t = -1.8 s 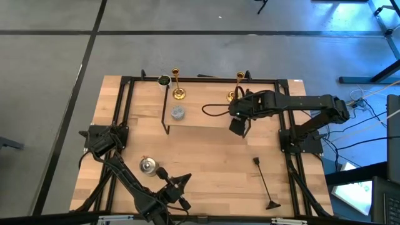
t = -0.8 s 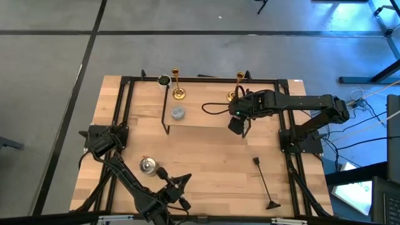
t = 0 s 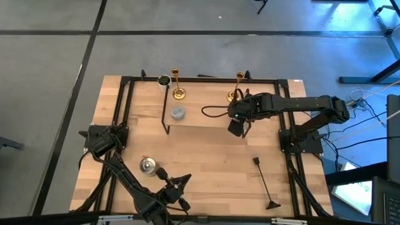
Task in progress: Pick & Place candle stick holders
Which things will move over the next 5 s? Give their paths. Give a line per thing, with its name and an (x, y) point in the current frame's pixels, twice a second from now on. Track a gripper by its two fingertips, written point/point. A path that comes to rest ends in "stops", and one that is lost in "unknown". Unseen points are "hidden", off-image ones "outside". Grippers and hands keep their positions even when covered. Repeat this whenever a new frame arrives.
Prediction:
robot's right gripper: (232, 122)/(238, 111) (232, 121)/(238, 110) (233, 122)/(239, 110) (232, 123)/(239, 110) (229, 121)/(237, 106) (222, 117)/(229, 102) (211, 134)/(215, 118) (231, 136)/(232, 130) (246, 118)/(246, 118) stops

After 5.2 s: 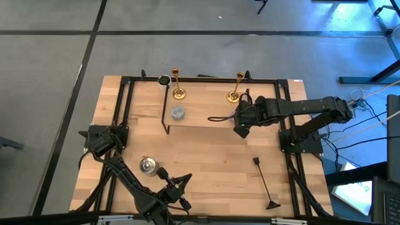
robot's left gripper: (191, 174)/(191, 174) (191, 174)/(191, 174) (191, 174)/(191, 174) (191, 174)/(191, 174) (191, 174)/(191, 175) (191, 175)/(192, 175) (192, 173)/(192, 173) (202, 178)/(202, 178) (214, 199)/(214, 199) (213, 196)/(213, 196) (186, 174)/(186, 175)
robot's right gripper: (245, 116)/(245, 116) (244, 116)/(244, 116) (243, 116)/(243, 116) (243, 116)/(243, 116) (237, 131)/(237, 131) (239, 173)/(239, 173) (261, 176)/(261, 176) (266, 203)/(266, 203) (266, 196)/(266, 196) (270, 154)/(270, 154) (270, 152)/(270, 152)

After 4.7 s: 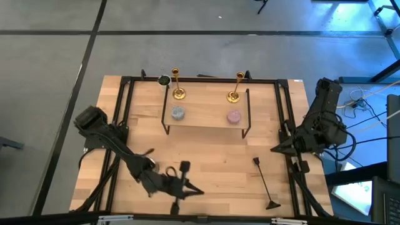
robot's left gripper: (204, 193)/(204, 193) (177, 171)/(177, 171) (182, 172)/(182, 172) (170, 161)/(170, 161) (160, 157)/(160, 157) (154, 161)/(154, 161) (143, 172)/(143, 172) (150, 164)/(150, 164) (141, 166)/(141, 166) (137, 181)/(137, 181) (143, 169)/(143, 169)

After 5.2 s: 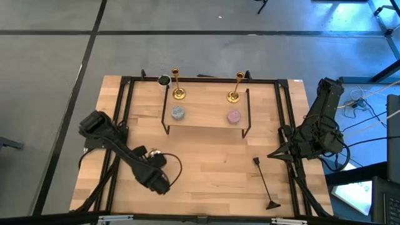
silver glass candle holder: (155, 158) hidden (162, 152) hidden hidden hidden hidden hidden hidden hidden (164, 153)
robot's left gripper: (148, 164)/(148, 164) (151, 152)/(151, 152) (150, 146)/(150, 146) (151, 147)/(155, 151) (161, 147)/(169, 158) (162, 146)/(170, 156) (161, 145)/(170, 156) (160, 143)/(171, 156) (157, 144)/(168, 157) (157, 143)/(168, 156) (157, 148)/(167, 161)

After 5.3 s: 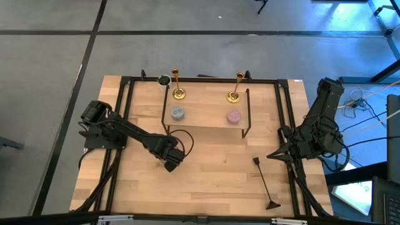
silver glass candle holder: (164, 153) hidden (164, 155) (165, 155) (166, 154) hidden hidden hidden (204, 118) (204, 115) (203, 115)
robot's left gripper: (159, 148)/(169, 160) (161, 147)/(171, 159) (161, 151)/(171, 164) (162, 152)/(171, 165) (164, 154)/(172, 165) (180, 151)/(190, 161) (193, 129)/(204, 139) (198, 115)/(209, 124) (199, 116)/(210, 125) (198, 111)/(209, 120) (196, 113)/(207, 123)

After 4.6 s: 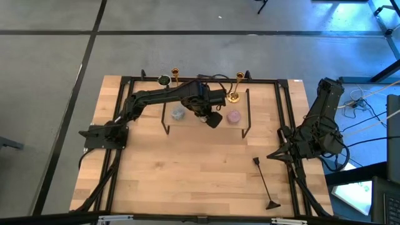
robot's left gripper: (198, 112)/(210, 121) (196, 113)/(207, 122) (196, 112)/(208, 122) (195, 111)/(207, 122) (195, 110)/(207, 121) (194, 111)/(206, 122) (199, 111)/(200, 129) (200, 108)/(198, 126) (197, 108)/(195, 125) (197, 112)/(197, 123) (201, 114)/(201, 121)

